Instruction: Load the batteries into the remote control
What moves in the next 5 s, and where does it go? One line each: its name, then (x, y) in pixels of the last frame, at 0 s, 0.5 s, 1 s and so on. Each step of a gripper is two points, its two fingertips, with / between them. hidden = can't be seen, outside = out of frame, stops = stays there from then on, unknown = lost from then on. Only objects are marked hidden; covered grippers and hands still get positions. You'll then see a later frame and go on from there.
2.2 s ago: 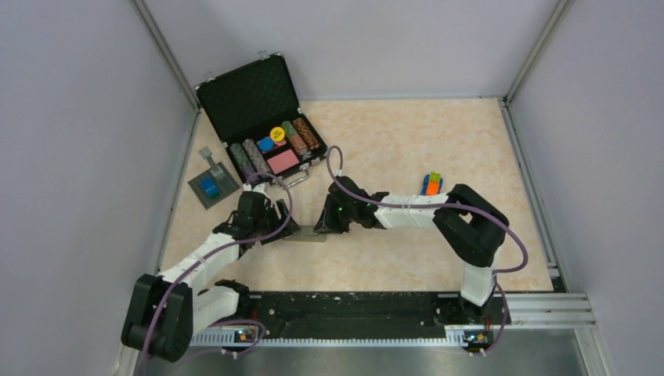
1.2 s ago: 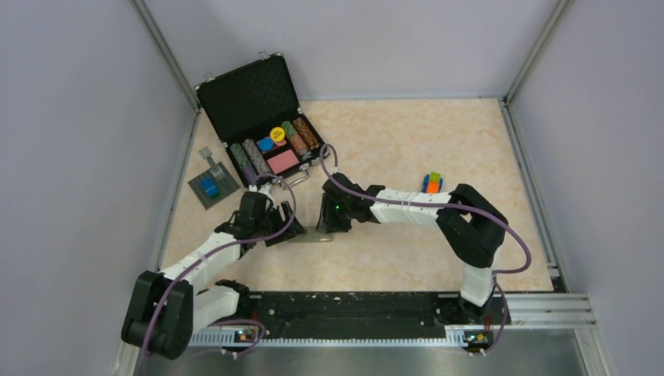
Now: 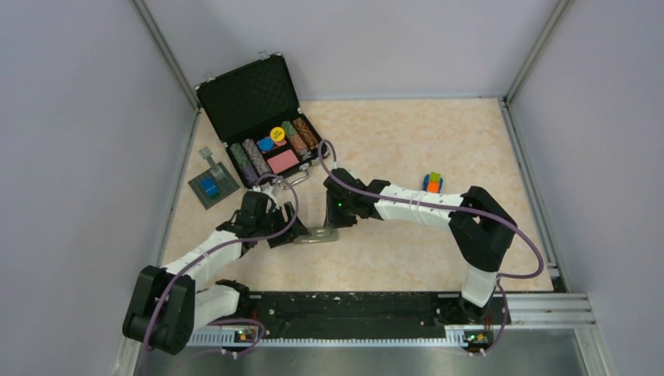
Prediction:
robot's left gripper: (293, 240)/(309, 234) (293, 240)/(309, 233) (293, 240)/(309, 233) (293, 240)/(309, 233) (293, 240)/(309, 233) (294, 240)/(308, 234) (269, 223)/(287, 214) (237, 209)/(257, 193) (240, 205)/(258, 188) (244, 202)/(260, 186) (238, 197)/(255, 181)
robot's right gripper: (325, 226)/(331, 226) (328, 229)/(332, 229) (328, 231)/(331, 230) (326, 230)/(328, 230) (327, 231)/(330, 231) (326, 243)/(328, 242) (308, 213)/(323, 207) (329, 236)/(331, 218) (322, 234)/(321, 219) (320, 237)/(317, 222) (318, 244)/(317, 232)

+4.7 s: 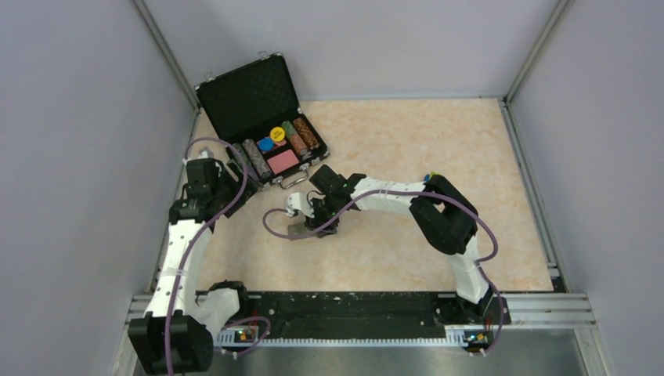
white remote control: (308, 230) (312, 238) (291, 192) (280, 173) (277, 175) (280, 179) (296, 190) (307, 203) (309, 214) stops
robot's left gripper: (244, 202)/(261, 186) (225, 197)/(242, 181) (255, 177)/(269, 173) (275, 166)/(282, 169) (283, 167)/(286, 168) (276, 170)/(285, 169) (304, 197)/(318, 199) (303, 205)/(317, 211) (303, 215)/(317, 221) (294, 212)/(320, 220) (265, 193)/(296, 196)
robot's right gripper: (319, 236)/(317, 224) (322, 244)/(323, 233) (289, 192)/(292, 187) (285, 181)/(284, 180) (281, 187)/(279, 186) (299, 180)/(311, 179) (351, 184)/(377, 180) (368, 187)/(396, 183) (376, 188)/(406, 184) (389, 196)/(420, 193) (444, 181)/(479, 187)

